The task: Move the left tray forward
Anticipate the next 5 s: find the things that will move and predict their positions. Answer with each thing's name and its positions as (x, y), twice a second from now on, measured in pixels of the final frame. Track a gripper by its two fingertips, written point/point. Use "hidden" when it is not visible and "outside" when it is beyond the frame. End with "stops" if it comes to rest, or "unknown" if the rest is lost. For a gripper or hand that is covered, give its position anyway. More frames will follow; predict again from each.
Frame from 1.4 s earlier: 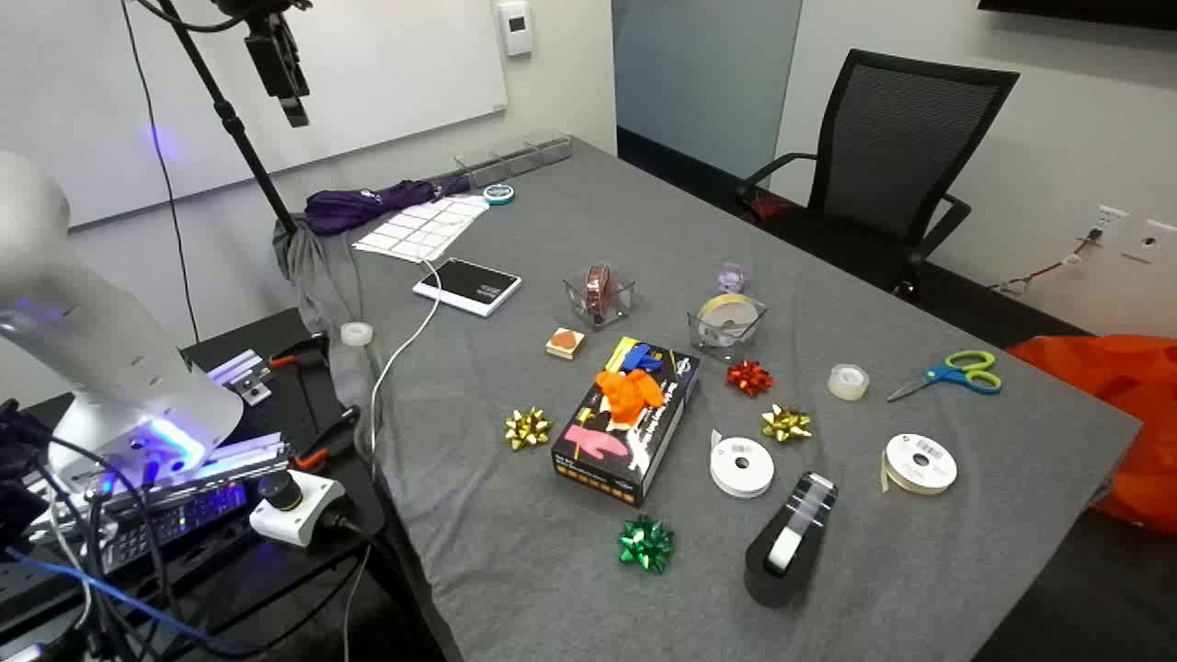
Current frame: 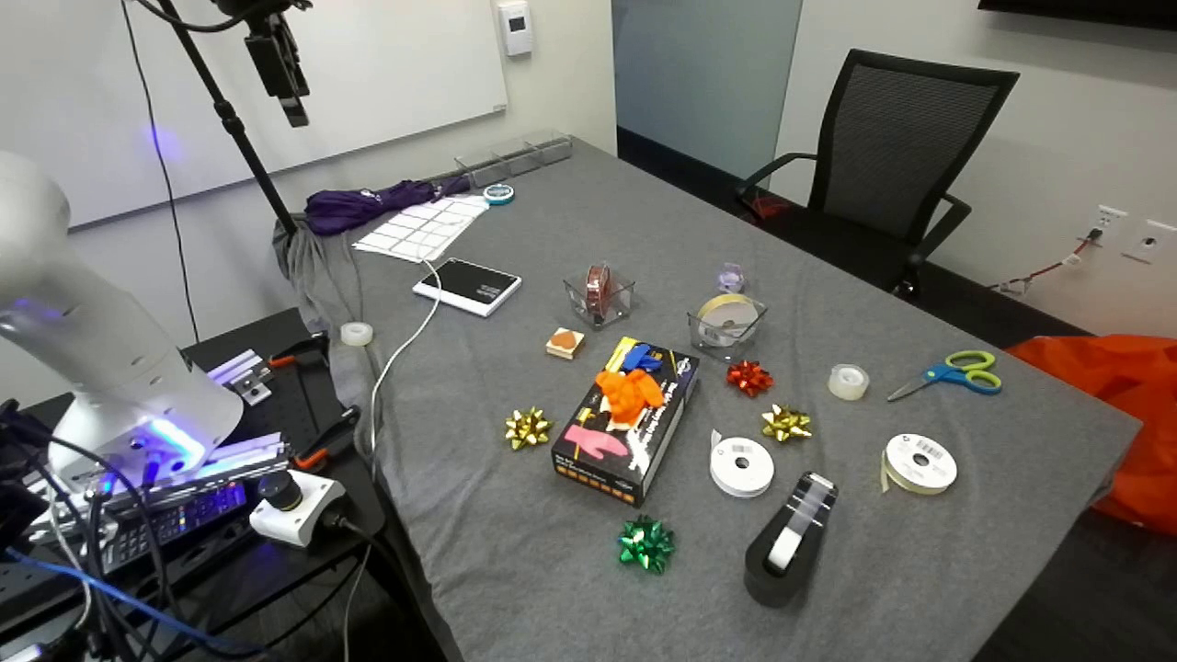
gripper: (303, 121)/(303, 94) (305, 118)/(306, 89) (332, 108)/(342, 76) (398, 98)/(417, 63) (454, 112)/(484, 79) stops

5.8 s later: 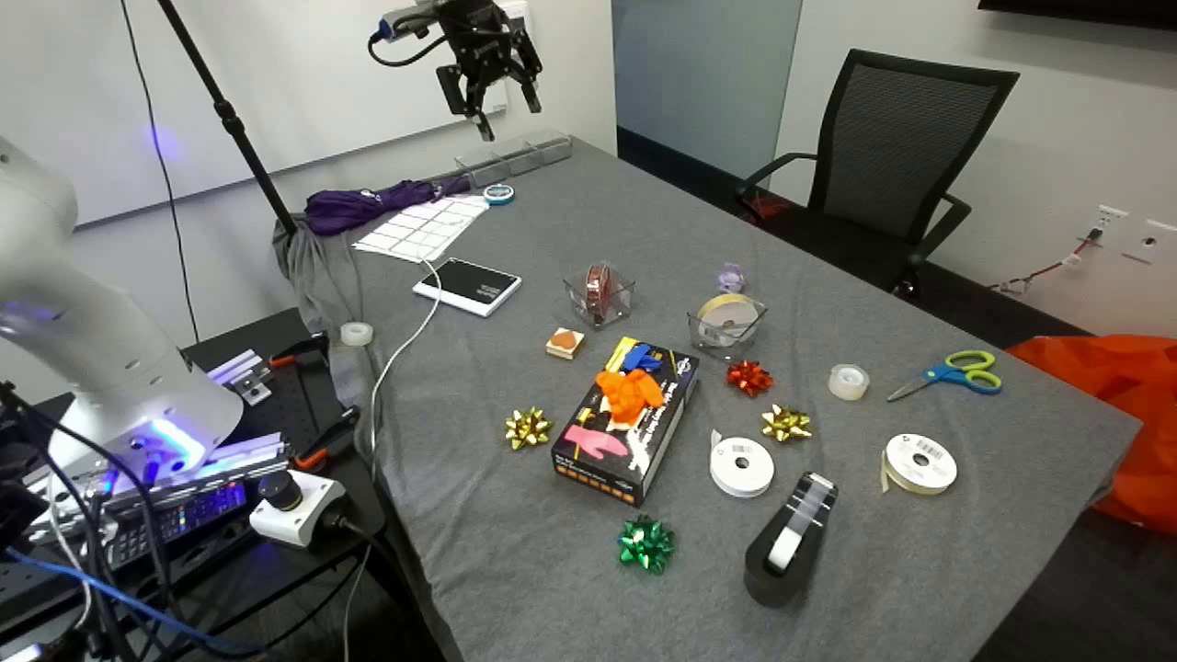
gripper: (493, 135)/(535, 108) (499, 173)/(539, 151) (521, 174)/(558, 153) (533, 175)/(569, 153) (534, 177)/(570, 155) (543, 212)/(583, 193) (544, 243)/(583, 226) (568, 249)/(609, 229) (573, 270)/(614, 251) (549, 295)/(588, 278) (529, 302)/(567, 285)

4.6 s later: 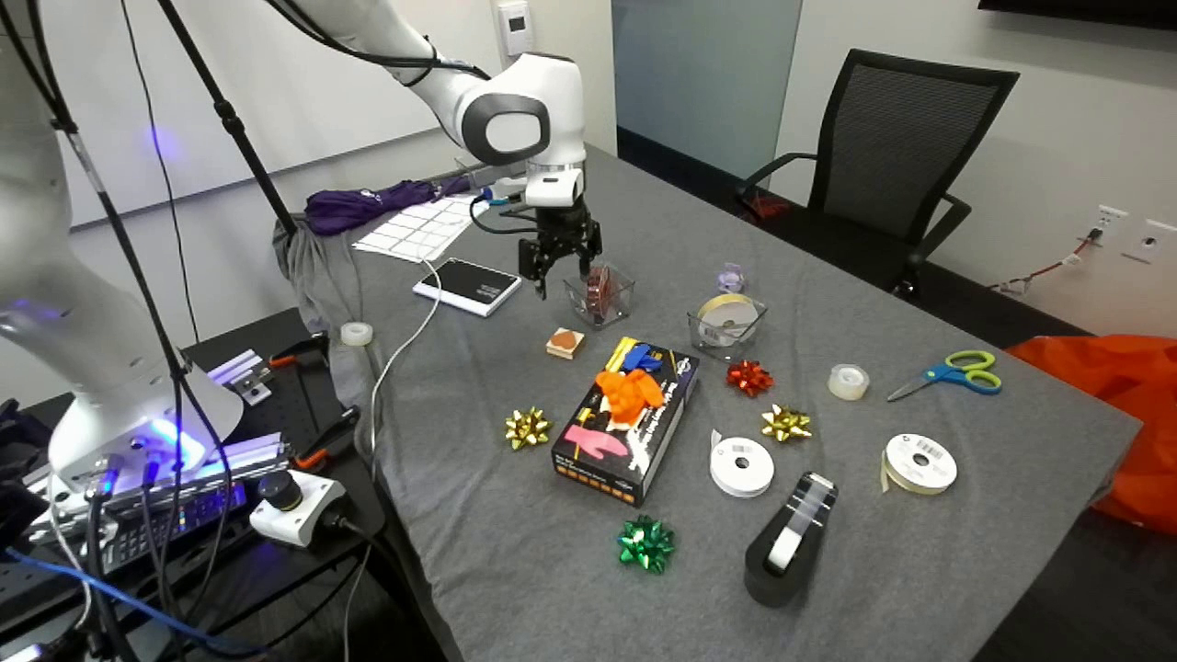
gripper: (545, 297)/(584, 281) (527, 300)/(564, 284) (526, 290)/(563, 273) (539, 289)/(575, 268) (551, 289)/(586, 266) (569, 287)/(605, 261) (583, 284)/(620, 258) (571, 281)/(607, 257) (548, 269)/(583, 249) (550, 244)/(589, 223) (558, 267)/(598, 246)

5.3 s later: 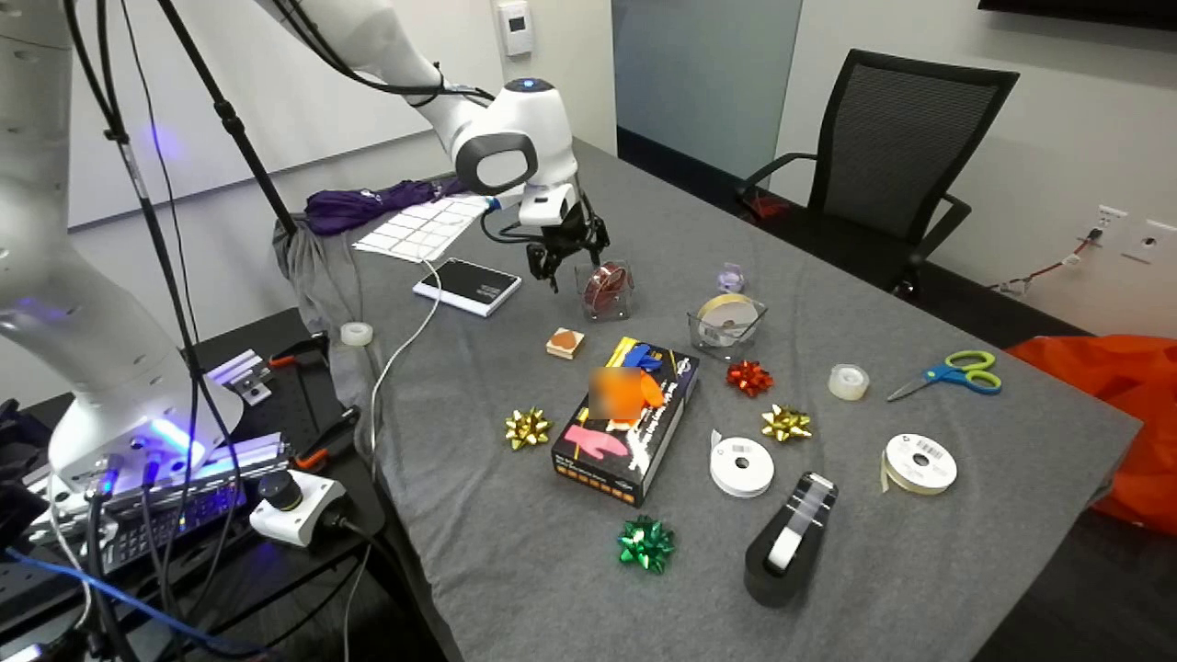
mesh tray with red ribbon spool: (603, 292) (607, 292) (608, 292) (610, 288) (607, 283) (595, 299) (562, 313) (542, 312) (542, 331) (548, 345) (553, 359)
gripper: (558, 290)/(596, 269) (567, 297)/(598, 279) (581, 294)/(592, 287) (586, 291)/(588, 290) (583, 279)/(585, 278) (572, 302)/(573, 300) (533, 317)/(534, 316) (517, 314)/(519, 313) (516, 344)/(517, 342) (519, 360)/(520, 358) (533, 369)/(534, 368)

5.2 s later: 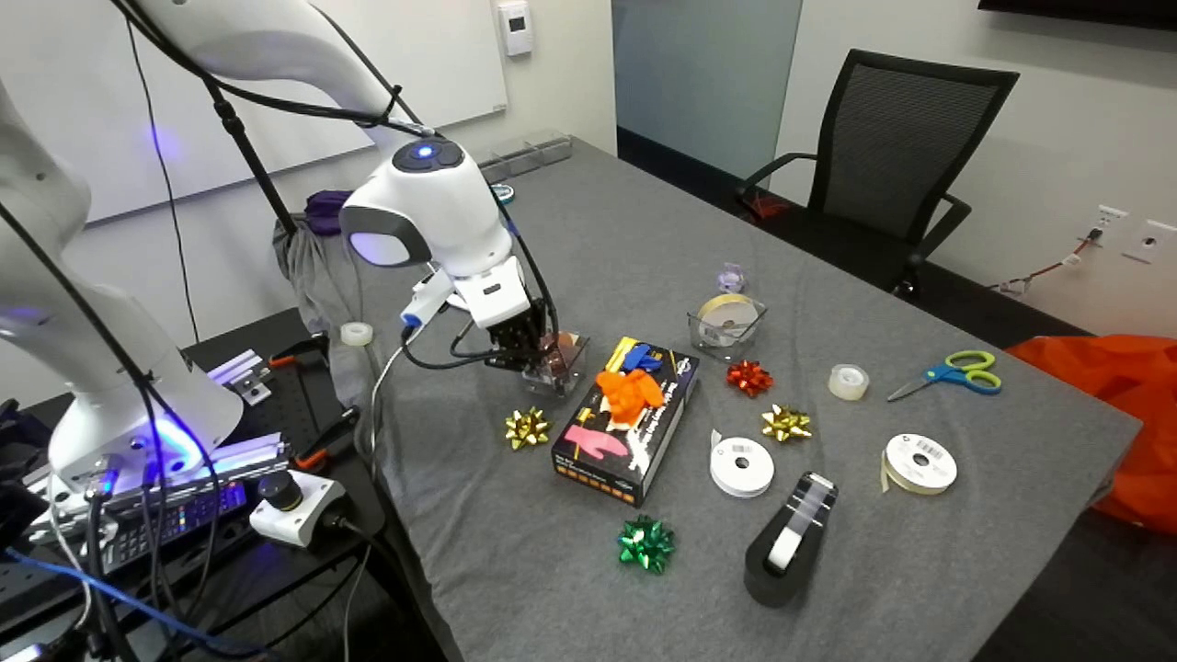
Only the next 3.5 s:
gripper: (534, 374)/(538, 366) (533, 376)/(541, 362) (532, 377)/(543, 358) (533, 371)/(557, 331) (531, 385)/(557, 342) (506, 380)/(540, 343) (477, 332)/(516, 301) (473, 307)/(511, 275)

